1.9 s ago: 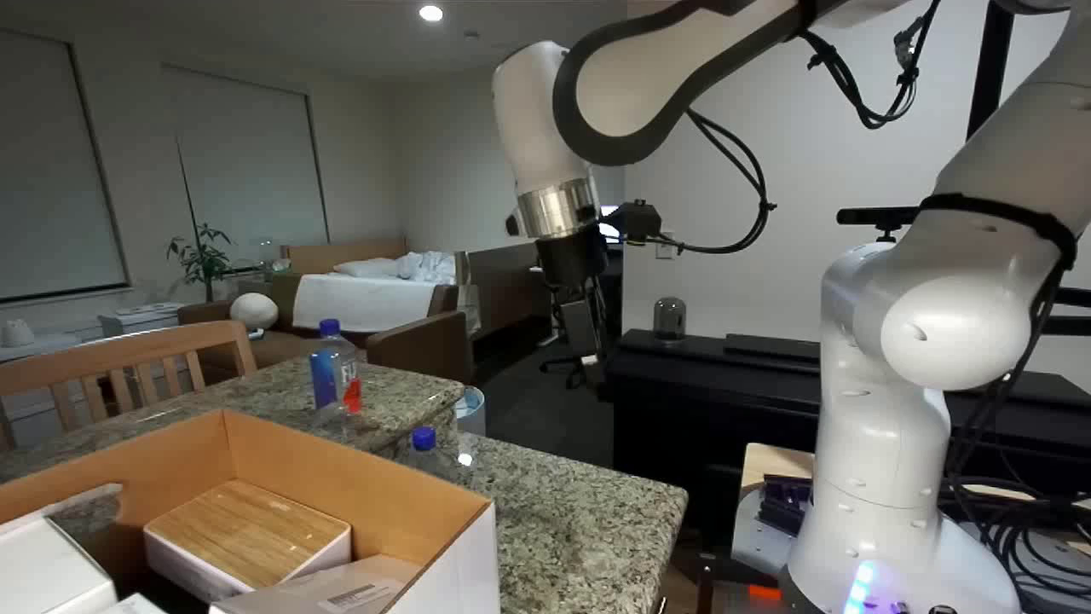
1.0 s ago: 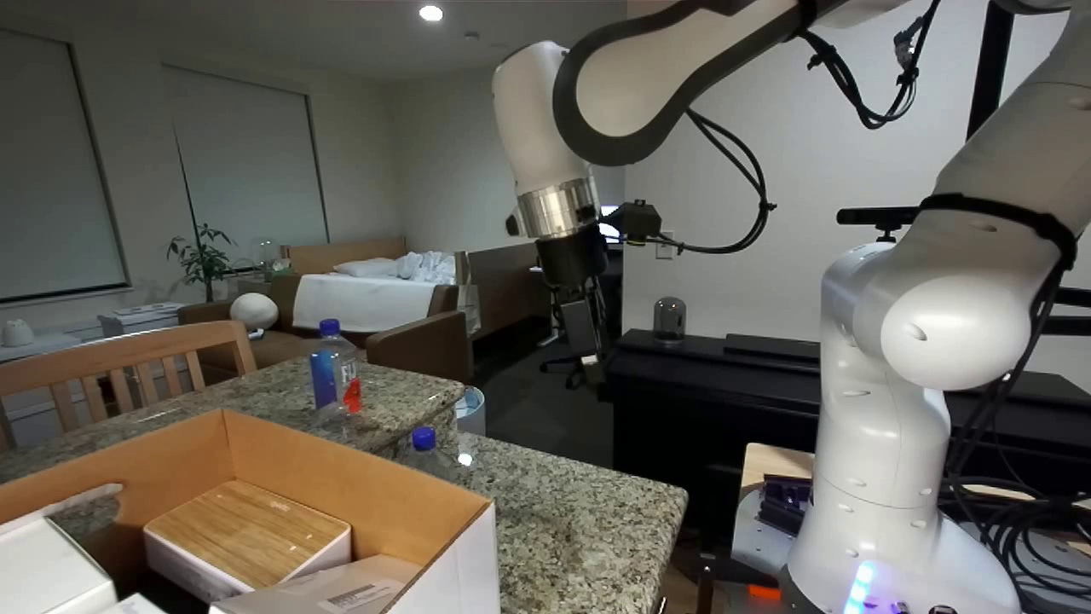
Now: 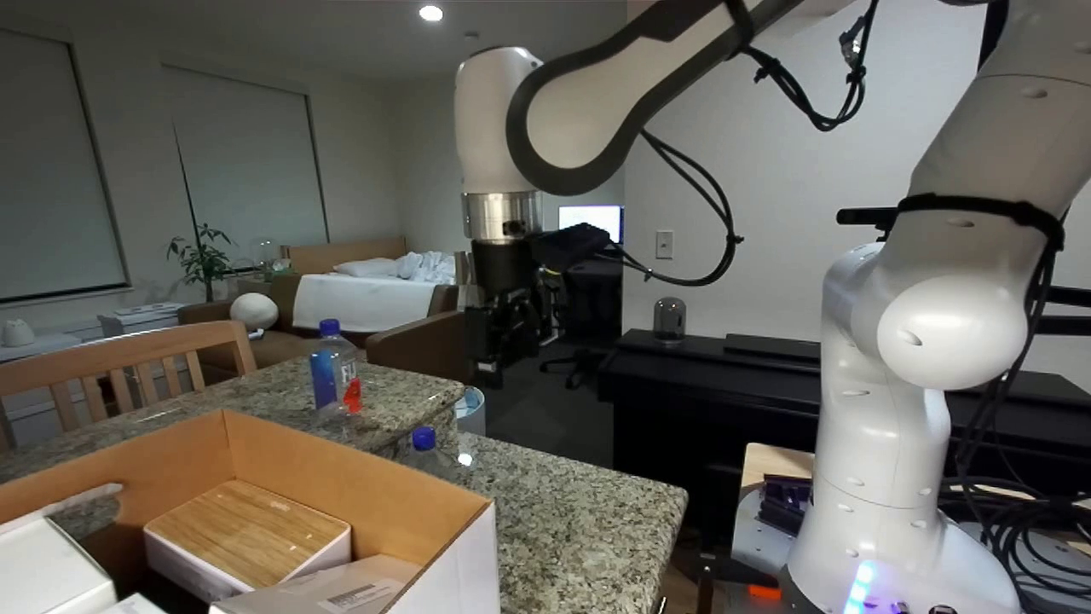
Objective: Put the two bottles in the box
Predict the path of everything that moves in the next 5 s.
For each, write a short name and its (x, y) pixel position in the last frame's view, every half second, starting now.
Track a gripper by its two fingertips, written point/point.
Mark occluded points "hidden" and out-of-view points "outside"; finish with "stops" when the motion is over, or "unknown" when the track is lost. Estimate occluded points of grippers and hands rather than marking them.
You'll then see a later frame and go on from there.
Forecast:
gripper: (530, 357)/(496, 387) (508, 373)/(468, 405) (490, 373)/(448, 402) (463, 392)/(420, 418) (455, 421)/(412, 448) (455, 423)/(430, 438) (455, 431)/(440, 439) (450, 420)/(446, 422) (387, 429)/(375, 436) (419, 410)/(384, 428) (458, 411)/(414, 437)

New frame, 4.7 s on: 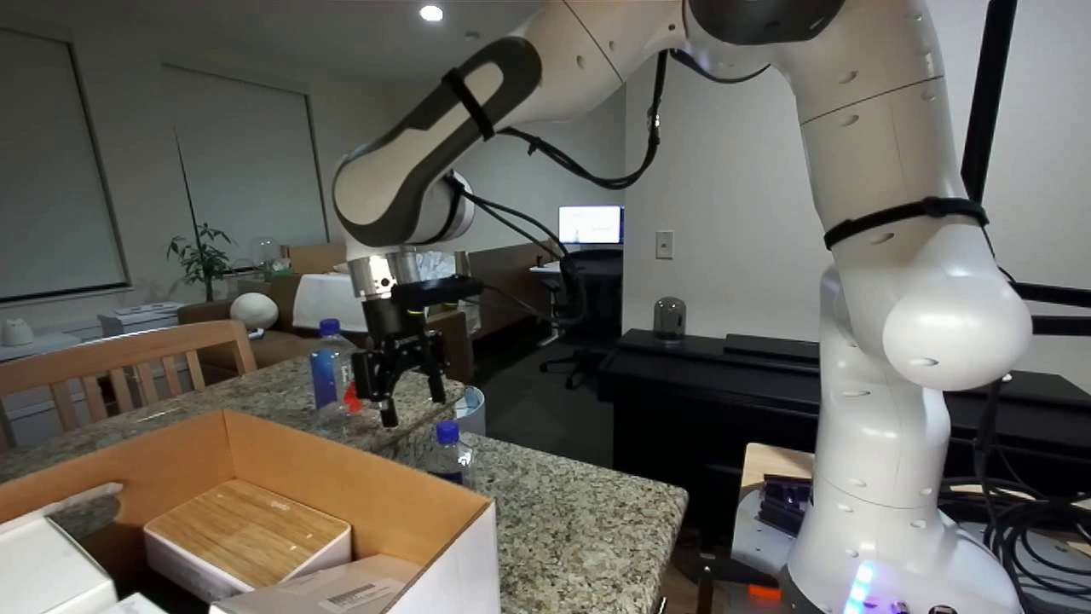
clear water bottle with blue cap: (450, 484) (450, 484) (450, 484) (450, 484) (450, 484) (433, 458) (405, 414) (359, 325) (295, 316) (223, 391) (203, 435)
gripper: (437, 403)/(394, 426) (475, 416)/(433, 443) (472, 428)/(442, 446) (470, 428)/(437, 447) (463, 436)/(447, 445) (462, 436)/(447, 445) (420, 379)/(403, 387) (400, 245)/(380, 249) (292, 213)/(265, 218) (216, 324)/(185, 335) (218, 361)/(187, 376)

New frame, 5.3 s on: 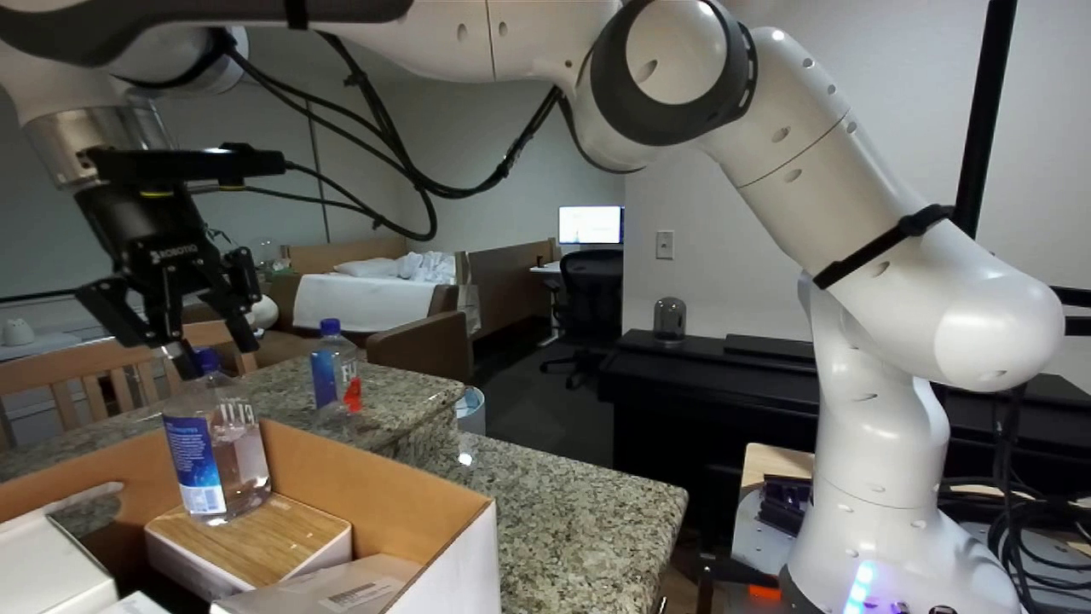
gripper: (249, 352)/(200, 376) (278, 290)/(200, 319) (315, 243)/(249, 258) (373, 260)/(319, 271) (374, 317)/(322, 331) (372, 324)/(320, 338) (385, 333)/(334, 350) (378, 331)/(325, 342) (350, 332)/(295, 338) (332, 336)/(300, 339) (323, 339)/(319, 339)

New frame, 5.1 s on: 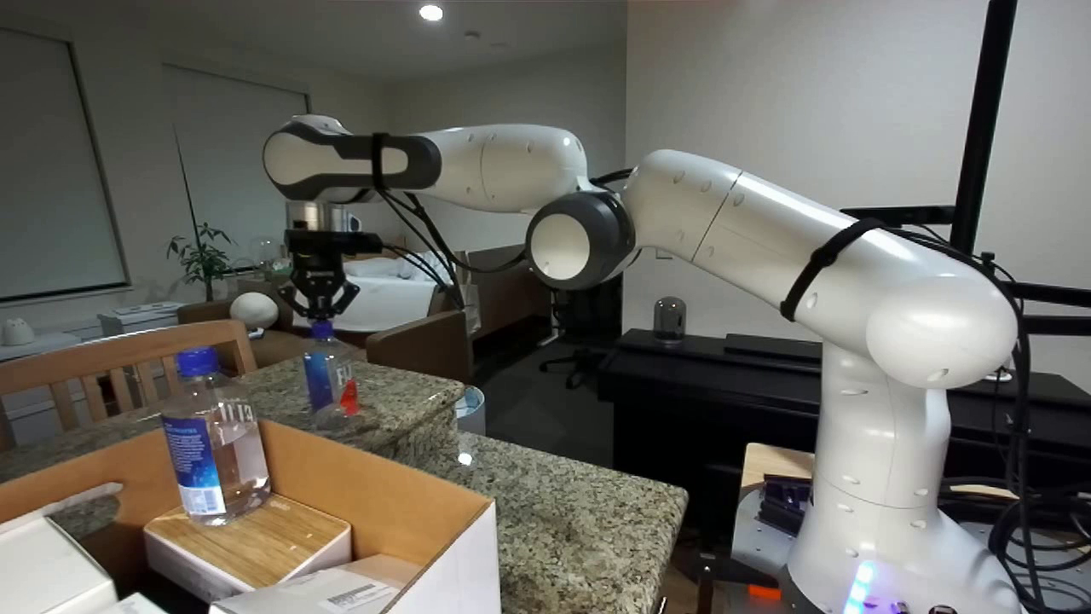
water bottle with red flower label: (331, 373) (336, 375) (342, 377) (347, 379) (355, 377) (363, 355) (363, 295) (373, 239) (411, 212) (456, 232) (445, 241)
gripper: (324, 339)/(321, 339) (340, 340)/(314, 343) (361, 341)/(310, 351) (361, 346)/(331, 353) (361, 346)/(337, 352) (372, 322)/(348, 329) (369, 250)/(342, 254) (380, 193)/(351, 197) (415, 160)/(387, 162) (467, 194)/(443, 197) (455, 202)/(431, 206)

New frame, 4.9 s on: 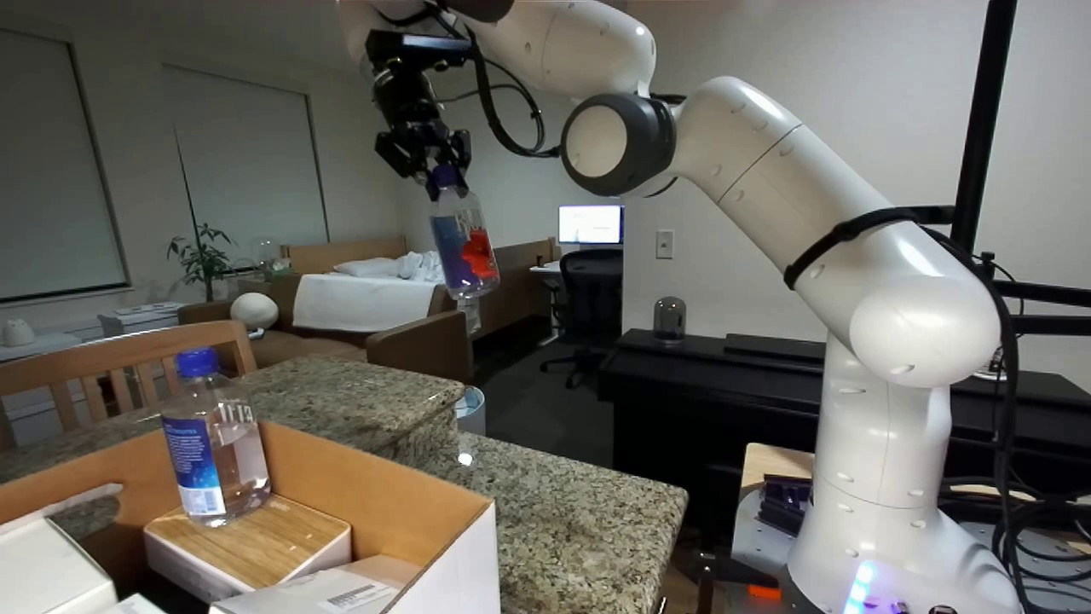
water bottle with red flower label: (462, 237) (396, 253) (385, 182) (377, 104) (428, 86) (446, 131) (436, 215) (420, 311) (407, 314) (300, 330) (227, 339)
gripper: (463, 194)/(439, 198) (408, 216)/(382, 218) (371, 147)/(341, 145) (393, 56)/(361, 51) (453, 23)/(423, 18) (466, 77)/(439, 70) (439, 173)/(415, 167) (408, 268)/(387, 265) (389, 265)/(372, 262) (309, 280)/(292, 274) (245, 284)/(229, 277)

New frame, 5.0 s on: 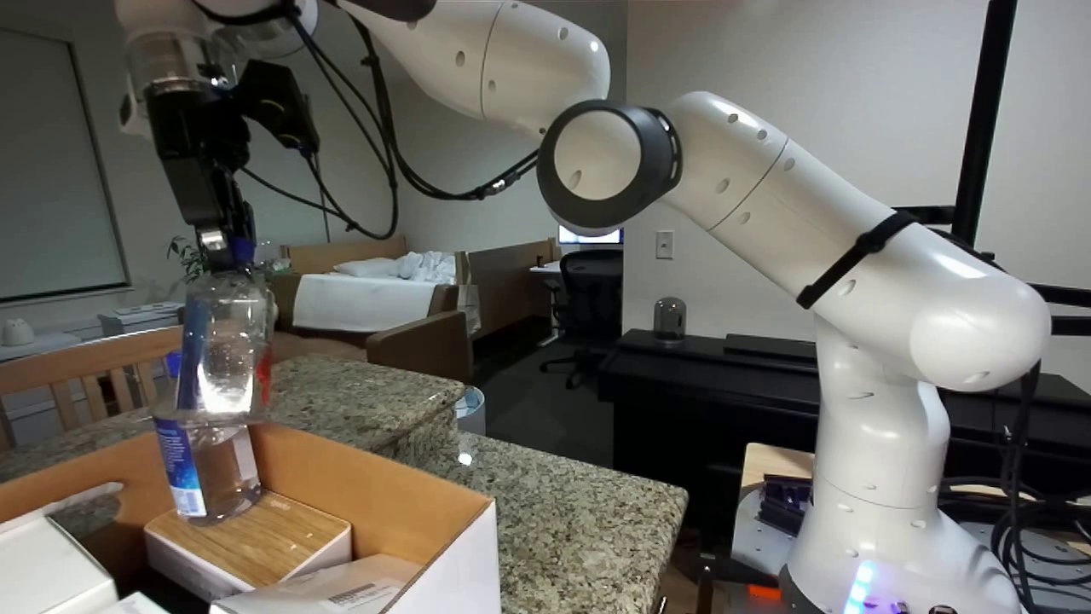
water bottle with red flower label: (227, 339) (236, 336) (218, 356) (212, 362) (213, 365) (191, 416) (179, 450) (194, 437) (208, 429) (205, 441) (210, 461)
gripper: (245, 284)/(229, 277) (245, 273)/(233, 261) (227, 286)/(215, 275) (219, 292)/(206, 286) (220, 294)/(207, 289) (202, 343)/(191, 348) (158, 367)/(148, 381) (187, 357)/(177, 371) (204, 352)/(194, 364) (196, 366)/(185, 378) (199, 370)/(183, 388)

